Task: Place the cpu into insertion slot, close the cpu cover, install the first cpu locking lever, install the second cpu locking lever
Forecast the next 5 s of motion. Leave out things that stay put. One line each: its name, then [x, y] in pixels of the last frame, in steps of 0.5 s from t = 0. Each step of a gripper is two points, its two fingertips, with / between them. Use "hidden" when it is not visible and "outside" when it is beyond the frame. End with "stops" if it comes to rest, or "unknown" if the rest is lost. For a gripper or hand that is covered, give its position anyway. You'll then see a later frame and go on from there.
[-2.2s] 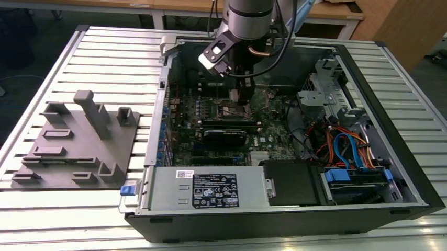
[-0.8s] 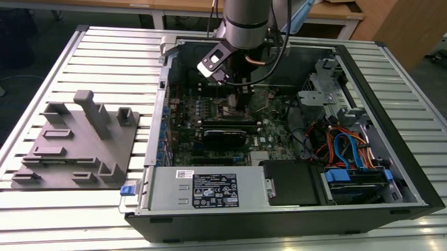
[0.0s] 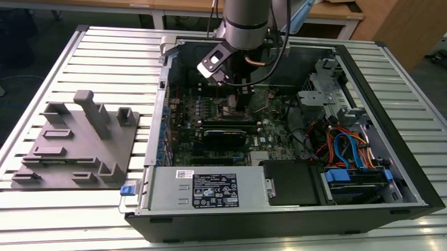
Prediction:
silver CPU chip: [237, 100] [237, 101] [236, 103] [235, 105] stops

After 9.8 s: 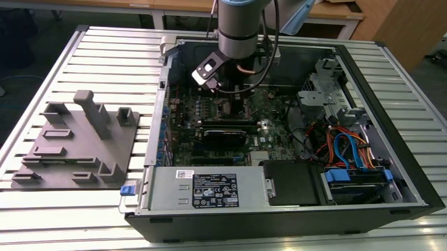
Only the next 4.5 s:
gripper: [233, 119]/[232, 104] [234, 116]/[232, 101] [234, 114]/[232, 101] [234, 112]/[233, 103] [233, 109]/[233, 106] stops

